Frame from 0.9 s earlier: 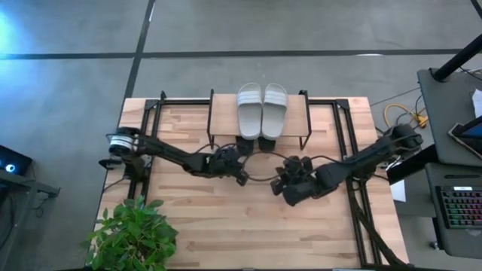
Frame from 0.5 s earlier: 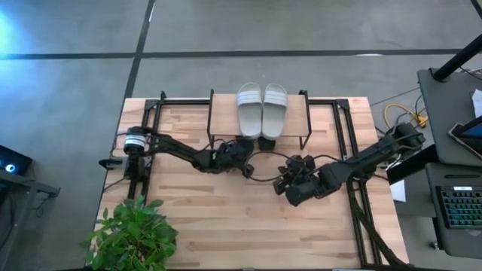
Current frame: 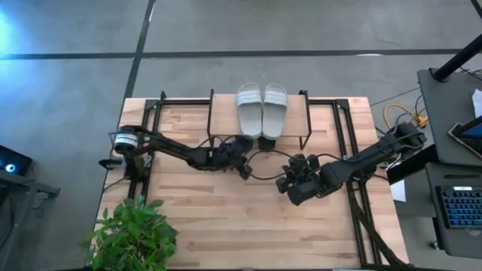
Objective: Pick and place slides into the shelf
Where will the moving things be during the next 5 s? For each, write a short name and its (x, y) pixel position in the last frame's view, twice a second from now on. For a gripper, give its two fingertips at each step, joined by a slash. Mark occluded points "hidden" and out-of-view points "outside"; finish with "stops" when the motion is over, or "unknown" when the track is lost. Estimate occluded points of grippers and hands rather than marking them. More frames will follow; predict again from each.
robot's left gripper: (248, 158)/(248, 158) (237, 175)/(237, 176) (211, 163)/(211, 164) (200, 175)/(200, 175) (190, 165)/(190, 166) (189, 166)/(188, 166) (188, 160)/(188, 161) (190, 157)/(190, 157) stops
robot's right gripper: (282, 167)/(282, 167) (278, 184)/(278, 184) (302, 165)/(302, 165) (311, 158)/(311, 158) (309, 165)/(309, 165) (313, 158)/(313, 158) (308, 158)/(308, 158) (307, 160)/(307, 160) stops

